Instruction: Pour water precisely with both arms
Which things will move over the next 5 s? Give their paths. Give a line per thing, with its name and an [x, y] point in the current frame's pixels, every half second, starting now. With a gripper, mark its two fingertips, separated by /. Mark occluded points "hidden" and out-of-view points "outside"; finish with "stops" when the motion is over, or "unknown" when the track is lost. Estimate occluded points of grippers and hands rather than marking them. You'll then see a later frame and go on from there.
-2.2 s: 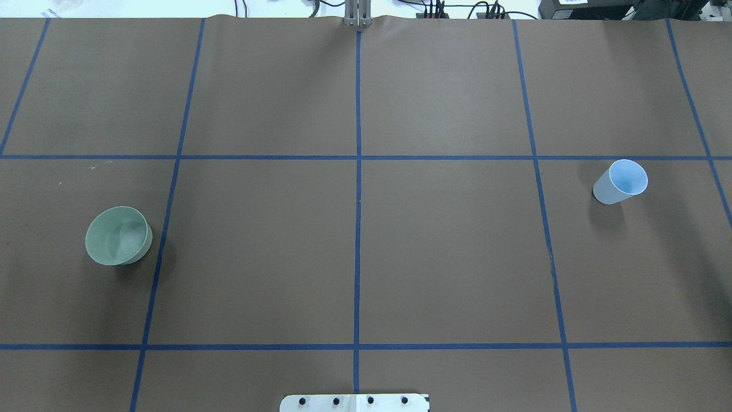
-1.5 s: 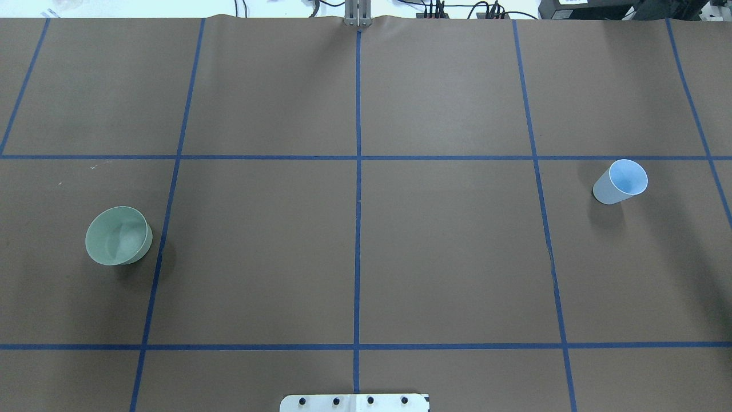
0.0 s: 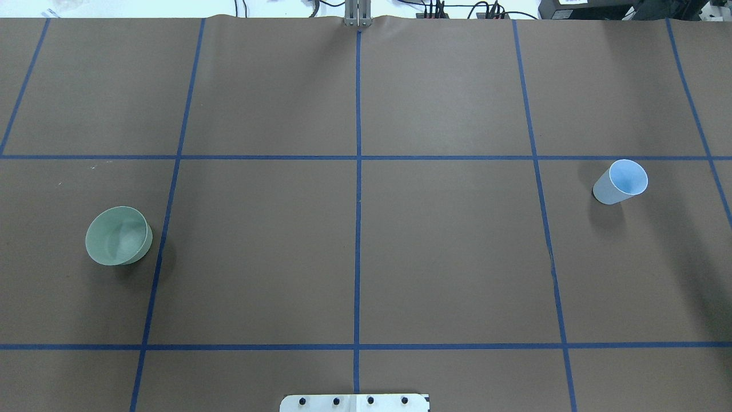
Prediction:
pale green bowl: [119, 236] [119, 236] [119, 236] [121, 235] [124, 233] [151, 225] [225, 196] [311, 176] [364, 179] [364, 189] [364, 189]
robot's left gripper: outside [13, 177]/[50, 182] [56, 203]/[93, 207] [79, 218]/[110, 223] [105, 230]/[111, 231] [130, 226]/[131, 227] [204, 187]/[205, 188] [297, 175]/[298, 175] [341, 180]/[343, 180] [336, 186]/[347, 186] [277, 153]/[321, 157]

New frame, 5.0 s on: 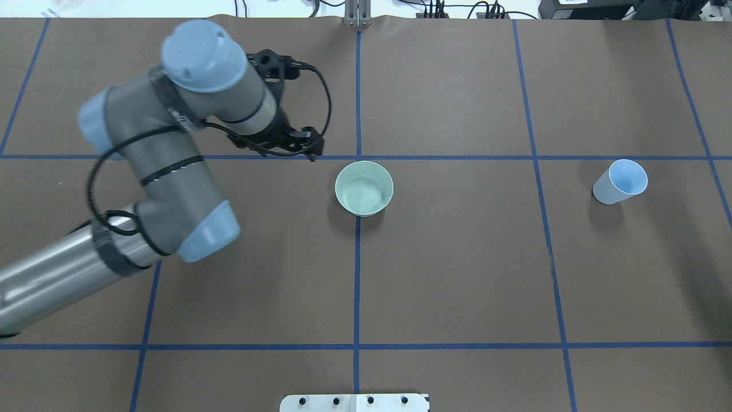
light blue cup: [620, 182] [620, 182] [620, 182] [620, 182] [620, 182] [620, 182] [620, 182] [625, 181] [627, 176] [627, 168] [617, 153]
robot's left gripper: [273, 153]/[317, 157] [101, 121]/[145, 139] outside outside outside outside outside outside outside outside outside
robot's right gripper: outside [728, 142]/outside [628, 159]/[673, 163] [596, 188]/[644, 199] [609, 191]/[655, 209] [602, 191]/[646, 207] [590, 189]/[632, 203] [600, 183]/[643, 197] [605, 163]/[644, 178] [611, 158]/[643, 170] [601, 142]/[634, 151]

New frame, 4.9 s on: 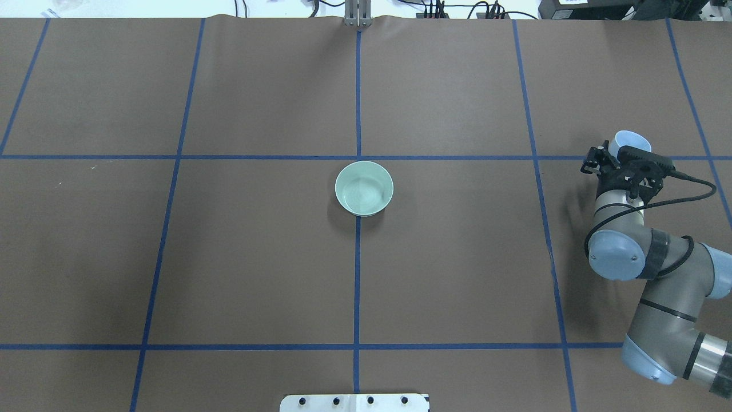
light blue cup: [624, 156] [595, 144] [545, 153] [492, 163] [444, 172] [416, 190] [402, 202] [398, 207] [400, 204] [399, 199] [396, 195]
robot's right gripper: [608, 146]/[640, 156] [577, 137]/[609, 142] [533, 139]/[565, 139] [475, 158]/[505, 149] [424, 180]/[448, 158] [399, 201]/[420, 177] [388, 210]/[409, 186] [385, 218]/[409, 198] [384, 214]/[411, 195] [384, 212]/[413, 193] [377, 208]/[406, 190]

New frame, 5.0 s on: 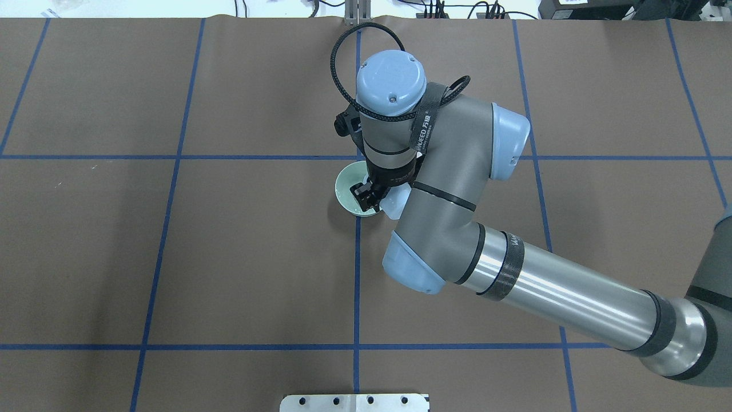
light blue cup: [396, 195] [391, 172] [450, 151] [517, 131] [574, 124] [602, 142] [601, 159] [594, 173] [590, 179] stops
robot's right gripper: [377, 208]/[406, 189] [372, 185]/[402, 170] [406, 151]/[435, 140] [478, 131]/[507, 127] [563, 110]/[595, 115] [581, 134]/[615, 138] [583, 153]/[616, 156] [577, 158]/[618, 164] [576, 153]/[620, 160] [565, 142]/[609, 148] [574, 125]/[618, 126]

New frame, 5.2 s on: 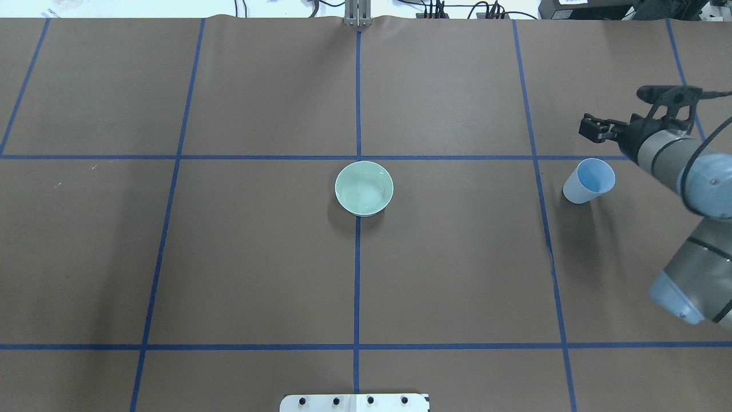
robot's left gripper: outside outside outside outside outside [38, 99]/[73, 109] [180, 135]/[218, 134] [280, 170]/[320, 161] [320, 181]/[358, 172] [339, 194]/[357, 190] [350, 190]/[351, 190]
robot's right gripper: [588, 118]/[632, 118] [669, 111]/[716, 102] outside outside outside outside outside stops

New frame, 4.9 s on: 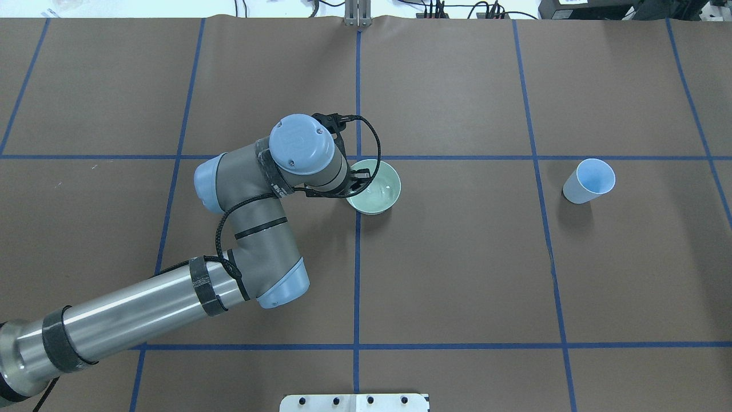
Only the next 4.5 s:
pale green bowl: [373, 187] [343, 174] [233, 174] [126, 184] [67, 193] [61, 200] stops
robot's left gripper: [349, 192]/[350, 192] [329, 178]/[330, 178] [210, 171]/[211, 172] [105, 179]/[106, 179] [52, 187]/[53, 187] [44, 188]/[49, 191] outside/[28, 166] outside outside outside

